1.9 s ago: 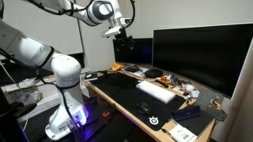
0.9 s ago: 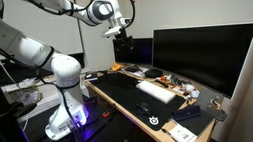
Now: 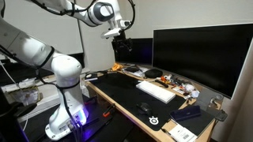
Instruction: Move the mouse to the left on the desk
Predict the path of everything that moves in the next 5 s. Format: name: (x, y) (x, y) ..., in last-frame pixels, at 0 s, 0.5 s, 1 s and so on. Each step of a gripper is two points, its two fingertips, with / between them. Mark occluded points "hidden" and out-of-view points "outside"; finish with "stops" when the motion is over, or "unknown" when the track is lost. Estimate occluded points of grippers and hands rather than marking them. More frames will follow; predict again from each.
gripper: (131, 54)/(120, 55) (131, 62)/(121, 61) (134, 68)/(125, 68) (139, 73)/(131, 71) (144, 78)/(134, 76) (146, 81)/(134, 79) (147, 81)/(134, 80) (153, 87)/(138, 87) (155, 97)/(140, 97) (154, 102)/(141, 103) (153, 107)/(140, 109)

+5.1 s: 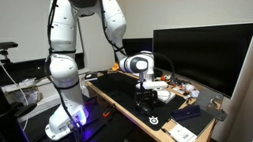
black computer mouse: (144, 108) (144, 108) (144, 108) (144, 108) (145, 107) (144, 105) (141, 101) (136, 92) (131, 86) (130, 84) (126, 84)
gripper: (152, 107)/(140, 109) (151, 103)/(140, 106) (151, 104)/(140, 107) (149, 106)/(140, 108) (149, 105)/(141, 107) (148, 103)/(139, 105) (145, 97)/(137, 100) (140, 89)/(131, 91) (135, 82)/(127, 83) (135, 82)/(127, 83) (132, 83)/(124, 83)

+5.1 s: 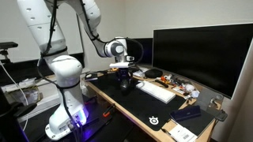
black computer mouse: (125, 84) (119, 80) (115, 76) (115, 74) (119, 77) (122, 81) stops
gripper: (129, 83)/(122, 83) (123, 80)/(116, 79) (119, 75)/(113, 74) (118, 75)/(114, 73) (122, 78)/(118, 76) (126, 82)/(122, 80) (126, 82)/(122, 80) (126, 81)/(121, 79) (125, 79)/(120, 77) (124, 77)/(118, 75) (121, 78)/(114, 75)

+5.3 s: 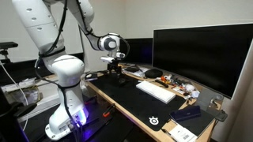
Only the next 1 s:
gripper: (118, 78)/(111, 75) (119, 71)/(111, 69) (118, 69)/(109, 67)

